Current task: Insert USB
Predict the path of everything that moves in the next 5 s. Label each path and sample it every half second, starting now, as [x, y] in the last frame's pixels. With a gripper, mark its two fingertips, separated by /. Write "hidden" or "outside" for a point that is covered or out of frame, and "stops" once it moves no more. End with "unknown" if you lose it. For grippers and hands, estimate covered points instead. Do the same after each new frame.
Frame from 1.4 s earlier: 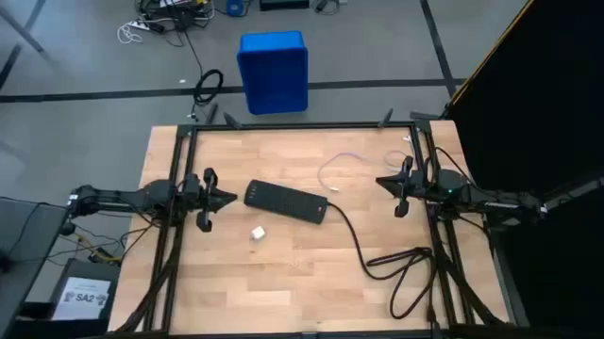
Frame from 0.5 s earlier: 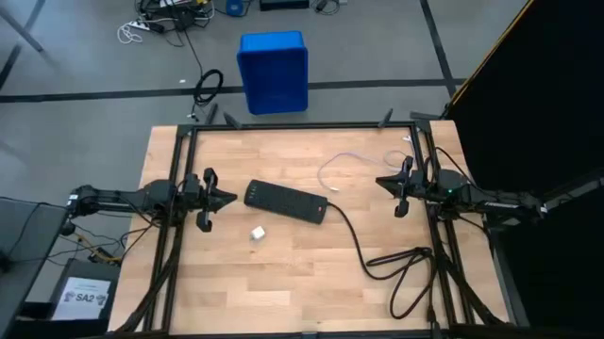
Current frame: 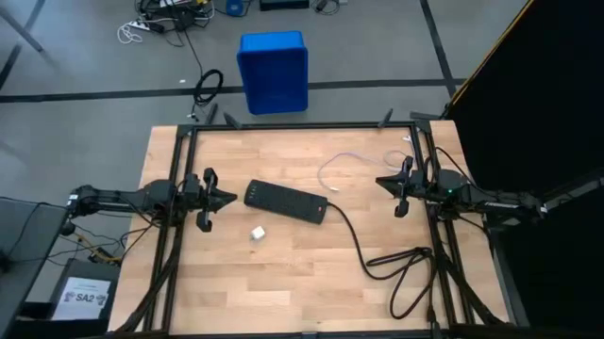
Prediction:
robot's right gripper: [376, 181]/[376, 180] [376, 181]/[376, 180] [376, 181]/[376, 180] [376, 180]/[376, 180] [377, 178]/[377, 178] [377, 178]/[377, 178] [394, 163]/[394, 163] [372, 164]/[373, 161] [342, 170]/[343, 168] [333, 182]/[334, 180] [315, 170]/[317, 168]

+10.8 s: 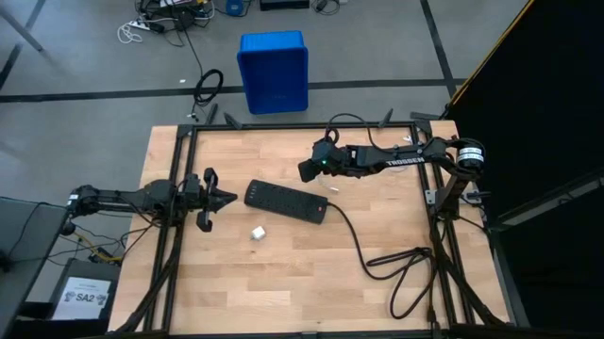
robot's right gripper: [307, 164]/[314, 161] [307, 163]/[314, 161] [306, 165]/[314, 161] [311, 176]/[317, 170] [337, 188]/[342, 182] [336, 188]/[339, 182] [334, 189]/[337, 182] [332, 188]/[335, 181] [329, 193]/[331, 185] stops

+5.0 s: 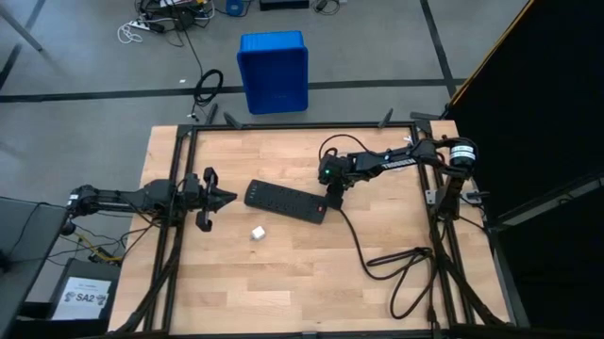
white USB cable: [368, 161] [368, 161] [361, 158] [338, 165] [339, 169] stops
robot's left gripper: [236, 196]/[236, 196] [236, 196]/[236, 196] [236, 196]/[236, 196] [236, 196]/[236, 196] [236, 196]/[236, 196] [232, 195]/[232, 195] [244, 205]/[244, 205] [261, 226]/[261, 226] [257, 228]/[259, 238] [257, 229]/[260, 241] [262, 233]/[263, 240]
robot's right gripper: [329, 191]/[331, 187] [330, 189]/[330, 189] [306, 172]/[306, 172] [311, 183]/[311, 183] [308, 195]/[308, 195] stops

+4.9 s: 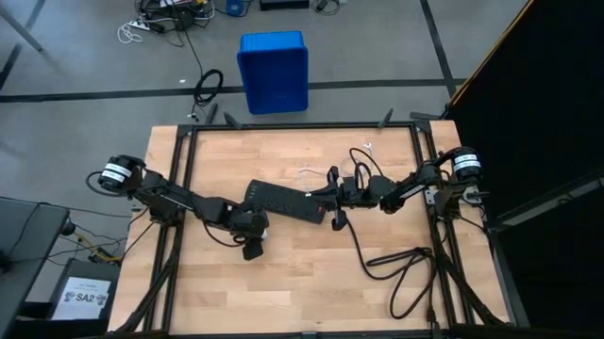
white USB cable: [336, 170] [337, 169] [325, 179] [314, 187] [306, 188] stops
white USB charger cube: [260, 234] [275, 234] [277, 227] [279, 221] [278, 219] [273, 217] [268, 215] stops
robot's left gripper: [261, 233]/[263, 240] [280, 233]/[281, 240] [285, 220]/[286, 228] [283, 216]/[283, 225] [282, 215]/[283, 224] [274, 213]/[274, 221] stops
robot's right gripper: [307, 196]/[307, 196] [307, 195]/[307, 195] [289, 210]/[289, 210] [283, 208]/[283, 208] [272, 211]/[272, 211] [272, 212]/[272, 212] stops

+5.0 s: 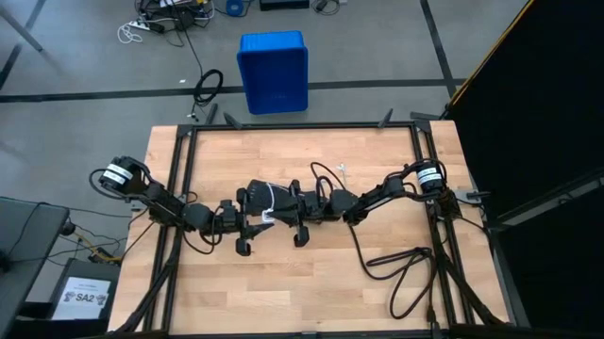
white USB cable: [305, 188] [304, 192] [304, 196] [305, 202] stops
white USB charger cube: [268, 217] [264, 216] [261, 215] [261, 226] [259, 234] stops
robot's left gripper: [273, 212]/[273, 220] [269, 213]/[269, 221] [265, 212]/[266, 220] [265, 222]/[265, 230] [263, 234]/[262, 242] stops
robot's right gripper: [267, 213]/[267, 213] [267, 215]/[267, 215] [266, 215]/[266, 215] [269, 218]/[269, 218] [292, 248]/[290, 242] [292, 253]/[289, 245] [290, 255]/[287, 247] [290, 254]/[287, 247] [294, 252]/[292, 247] [290, 248]/[288, 242] [289, 249]/[287, 243]

